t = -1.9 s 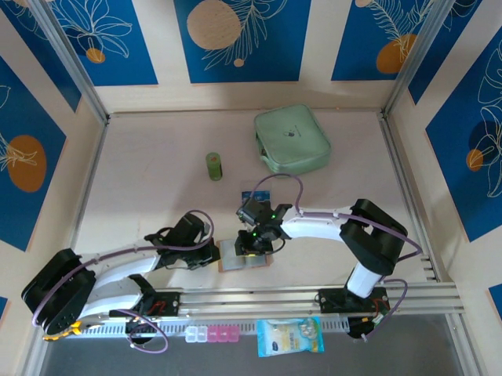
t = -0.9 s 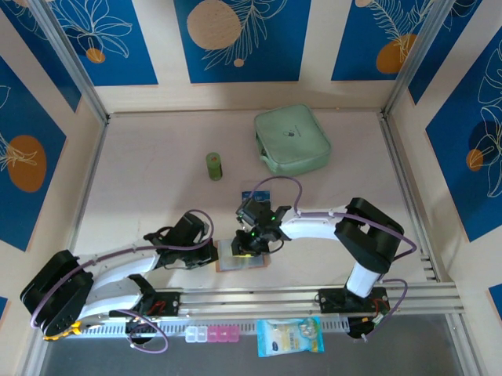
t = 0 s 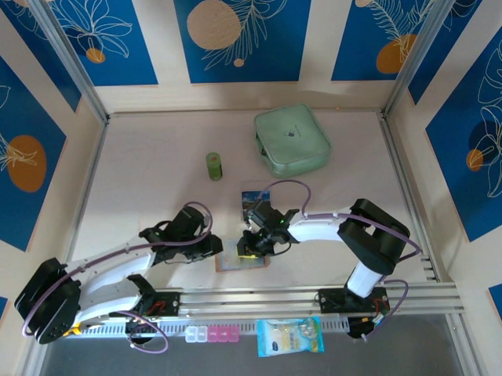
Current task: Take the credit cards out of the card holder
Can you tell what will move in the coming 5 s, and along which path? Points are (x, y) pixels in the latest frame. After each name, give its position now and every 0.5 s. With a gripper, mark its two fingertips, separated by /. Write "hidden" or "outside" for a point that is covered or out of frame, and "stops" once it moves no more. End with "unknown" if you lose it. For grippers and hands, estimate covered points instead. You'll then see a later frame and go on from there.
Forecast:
robot's left gripper: (217, 251)/(222, 249) (225, 251)/(231, 248) (229, 251)/(232, 249) (238, 246)/(242, 245) (247, 248)/(257, 245) (252, 249)/(263, 246) (250, 247)/(261, 244) (236, 245)/(247, 241) (225, 244)/(236, 241) (214, 249)/(225, 245) (210, 255)/(215, 253)
robot's right gripper: (240, 254)/(245, 254) (240, 253)/(245, 254) (241, 252)/(247, 253) (247, 243)/(255, 245) (262, 242)/(269, 244) (265, 241)/(274, 244) (264, 241)/(272, 243) (257, 246)/(266, 248) (261, 248)/(270, 249) (255, 249)/(264, 251) (247, 254)/(255, 255)

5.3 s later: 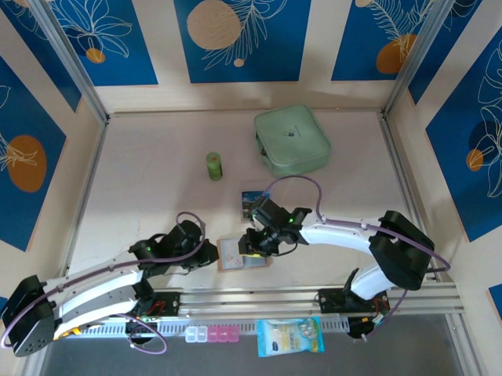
robot's left gripper: (216, 255)/(217, 254) (222, 254)/(222, 254) (222, 256)/(222, 256) (222, 257)/(222, 257) (222, 258)/(222, 258) (222, 258)/(222, 258) (222, 258)/(222, 258) (223, 256)/(223, 256) (228, 254)/(228, 254) stops

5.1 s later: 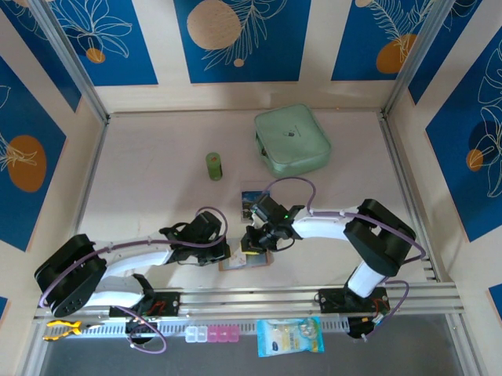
first white credit card: (240, 253) (248, 248) (259, 234) (262, 209) (260, 184) (259, 182) (256, 185) stops
robot's right gripper: (243, 250)/(246, 251) (254, 248)/(255, 248) (263, 233)/(264, 232) (269, 214)/(269, 214) (261, 181)/(261, 180) (260, 181)/(260, 181) (262, 180)/(263, 176) (261, 173)/(262, 168) (260, 178)/(261, 173) (261, 175)/(263, 171) (258, 213)/(259, 212)

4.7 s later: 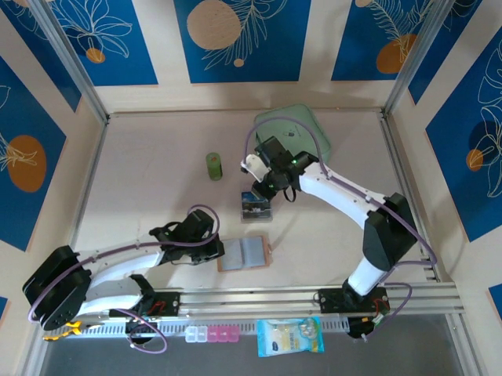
robot's left gripper: (222, 252)/(222, 252) (217, 256)/(217, 256) (217, 258)/(217, 258) (217, 258)/(217, 258) (217, 258)/(217, 258) (218, 257)/(218, 257) (223, 247)/(229, 245) (231, 249)/(239, 246) (236, 249)/(242, 246) (245, 246)/(254, 242) (257, 249)/(268, 245)
robot's right gripper: (259, 191)/(261, 188) (256, 229)/(257, 228) (239, 243)/(245, 243) (233, 252)/(240, 252) (236, 253)/(242, 253) (242, 252)/(248, 252) (245, 252)/(250, 253) (246, 251)/(250, 252) (247, 247)/(252, 249) (263, 233)/(269, 235) (271, 234)/(278, 237)

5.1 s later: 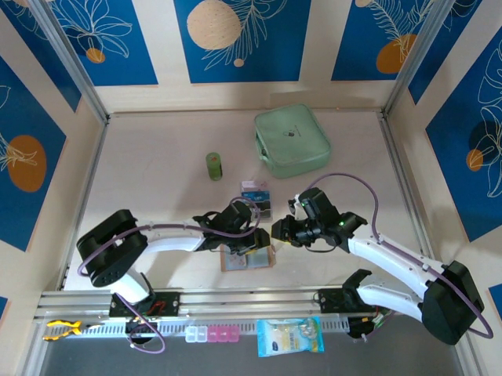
robot's left gripper: (257, 249)/(268, 245) (251, 246)/(260, 242) (229, 248)/(233, 246) (226, 251)/(226, 251) (226, 252)/(226, 252) (225, 252)/(225, 252) (227, 248)/(227, 248) (229, 251)/(229, 251) stops
robot's right gripper: (271, 234)/(278, 237) (268, 239)/(275, 242) (252, 241)/(257, 242) (243, 249)/(247, 250) (240, 251)/(245, 251) (243, 250)/(248, 251) stops

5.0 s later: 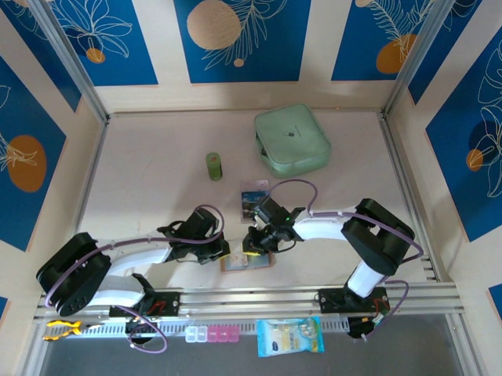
second white credit card: (239, 253) (242, 252) (251, 251) (249, 251) (249, 251) (249, 251) (254, 245) (259, 235) (258, 217) (258, 198) (257, 184)
robot's left gripper: (228, 252)/(228, 252) (228, 252)/(228, 252) (228, 252)/(228, 252) (228, 253)/(228, 253) (227, 253)/(227, 253) (225, 253)/(225, 253) (221, 255)/(221, 255) (222, 252)/(222, 252) (220, 253)/(220, 253) stops
robot's right gripper: (245, 251)/(247, 252) (247, 249)/(248, 249) (258, 247)/(258, 247) (254, 247)/(256, 247) (253, 248)/(256, 248) (254, 248)/(255, 248) (258, 247)/(259, 247) (263, 229)/(264, 229) (268, 210)/(268, 209) (261, 180)/(261, 179) (259, 186)/(260, 183)

